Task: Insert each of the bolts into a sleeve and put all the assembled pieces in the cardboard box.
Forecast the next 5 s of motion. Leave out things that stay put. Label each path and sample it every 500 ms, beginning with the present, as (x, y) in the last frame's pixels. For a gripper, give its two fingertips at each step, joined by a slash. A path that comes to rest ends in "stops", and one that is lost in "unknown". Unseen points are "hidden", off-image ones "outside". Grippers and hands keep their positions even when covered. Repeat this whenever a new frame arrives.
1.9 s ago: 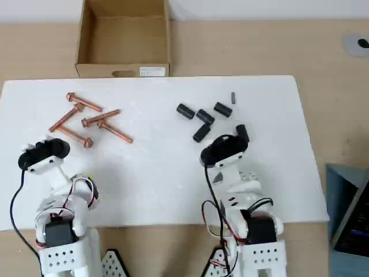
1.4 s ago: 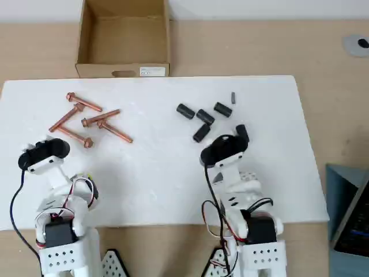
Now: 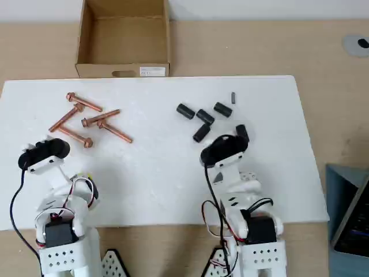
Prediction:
left gripper: (80, 176)/(86, 175) (80, 176)/(86, 175) (80, 176)/(86, 175) (80, 176)/(86, 175) (70, 160)/(75, 158) (64, 159)/(69, 158) (66, 152)/(72, 151) (65, 144)/(71, 143) (66, 139)/(78, 136) (66, 138)/(81, 134) (66, 138)/(81, 134)
right gripper: (226, 169)/(232, 167) (226, 169)/(232, 167) (226, 169)/(232, 167) (226, 169)/(232, 167) (228, 159)/(235, 156) (242, 133)/(250, 130) (238, 121)/(248, 119) (239, 125)/(253, 123) (238, 129)/(254, 126) (237, 133)/(252, 130) (238, 134)/(250, 131)

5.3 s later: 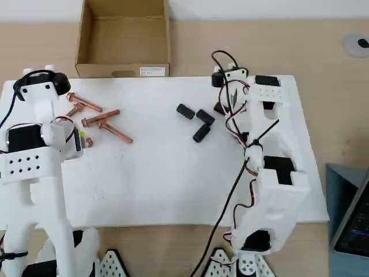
copper bolt: (75, 136) (75, 136) (75, 136) (75, 136) (75, 136) (75, 136) (75, 136) (75, 136) (75, 137) (80, 140) (86, 145)
black sleeve: (244, 134) (247, 126) hidden hidden hidden hidden hidden hidden hidden hidden hidden
left gripper: (66, 138)/(81, 134) (70, 146)/(85, 143) (68, 142)/(82, 139) (66, 138)/(80, 136) (69, 130)/(82, 130) (66, 114)/(79, 110) (64, 103)/(76, 107) (68, 103)/(79, 110) (72, 105)/(82, 111) (74, 103)/(82, 107) (76, 100)/(82, 103)
right gripper: (239, 134)/(249, 132) (242, 125)/(253, 122) (253, 139)/(264, 138) (264, 153)/(276, 154) (269, 158)/(280, 160) (269, 158)/(280, 160) (267, 161)/(278, 162) (266, 162)/(278, 163) (266, 162)/(278, 163) (267, 160)/(279, 161) (269, 158)/(280, 160)

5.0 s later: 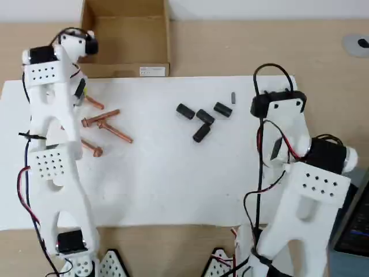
copper bolt: (72, 114) (80, 128) (95, 144) (99, 150) (102, 149) (123, 146) (141, 145) (147, 149) (149, 154) (153, 157) (160, 161)
black sleeve: hidden (281, 162) (281, 157) (260, 158) hidden (182, 175) (176, 176) (173, 175) stops
left gripper: (76, 100)/(82, 103) (79, 108)/(87, 110) (92, 128)/(100, 128) (94, 142)/(102, 139) (93, 144)/(101, 139) (109, 140)/(119, 134) (126, 139)/(138, 134) (132, 142)/(144, 137) (135, 146)/(147, 142) (139, 148)/(150, 145) (137, 147)/(148, 145)
right gripper: (269, 158)/(280, 160) (274, 162)/(286, 163) (275, 158)/(287, 159) (254, 159)/(266, 158) (226, 168)/(237, 164) (193, 177)/(202, 170) (173, 181)/(181, 172) (170, 181)/(178, 172) stops

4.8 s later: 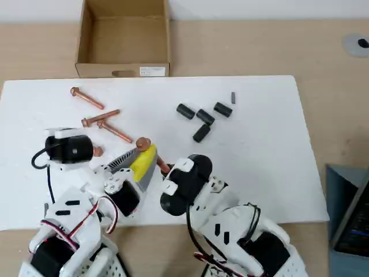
copper bolt: (157, 158) (165, 165) (173, 172) (180, 178) hidden hidden (171, 75) hidden hidden hidden hidden
black sleeve: (171, 174) (173, 175) (175, 175) (178, 175) hidden (198, 133) (168, 69) (149, 41) (140, 38) hidden hidden
left gripper: (141, 148)/(153, 145) (131, 147)/(141, 145) (121, 146)/(129, 145) (111, 145)/(116, 145) (72, 157)/(76, 155) (77, 164)/(82, 163) stops
right gripper: (168, 179)/(176, 171) (170, 180)/(178, 171) (172, 180)/(180, 172) (174, 181)/(182, 172) (205, 171)/(214, 164) (193, 136)/(204, 130) (163, 73)/(174, 67) (145, 44)/(155, 39) (136, 42)/(146, 36) (135, 50)/(145, 44) (136, 50)/(147, 44)

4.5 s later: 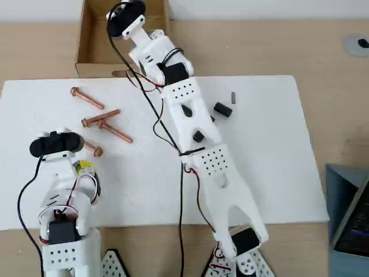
right gripper: (135, 50)/(145, 44) (136, 50)/(147, 44) (136, 51)/(149, 44) (137, 52)/(152, 44) (157, 70)/(172, 62) (172, 97)/(185, 89) (178, 113)/(191, 104) (180, 116)/(191, 107) (182, 115)/(190, 109) (201, 118)/(211, 112) (221, 120)/(232, 116)

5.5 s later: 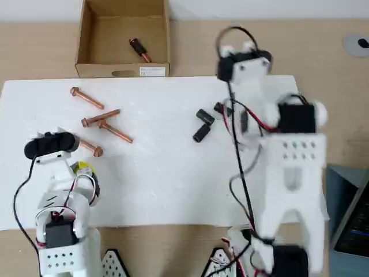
copper bolt: (87, 98) (87, 98) (87, 98) (87, 98) (87, 98) (87, 98) (84, 99) (79, 83) (76, 64) (88, 62) (96, 91)
copper bolt: (115, 132) (115, 132) (115, 132) (115, 132) (115, 132) (115, 132) (115, 132) (112, 137) (110, 142) stops
left gripper: (76, 163)/(81, 162) (73, 148)/(78, 146) (71, 119)/(78, 114) (73, 100)/(83, 92) (74, 99)/(85, 90) (76, 100)/(86, 91) (77, 97)/(83, 92) (71, 79)/(77, 74) (67, 57)/(74, 53) (81, 46)/(88, 42) (89, 70)/(97, 67)
right gripper: (241, 122)/(253, 119) (265, 152)/(276, 153) (273, 159)/(284, 162) (273, 161)/(284, 163) (273, 161)/(284, 163) (273, 161)/(284, 163) (273, 161)/(284, 163) (276, 159)/(287, 161) (278, 158)/(289, 159) stops

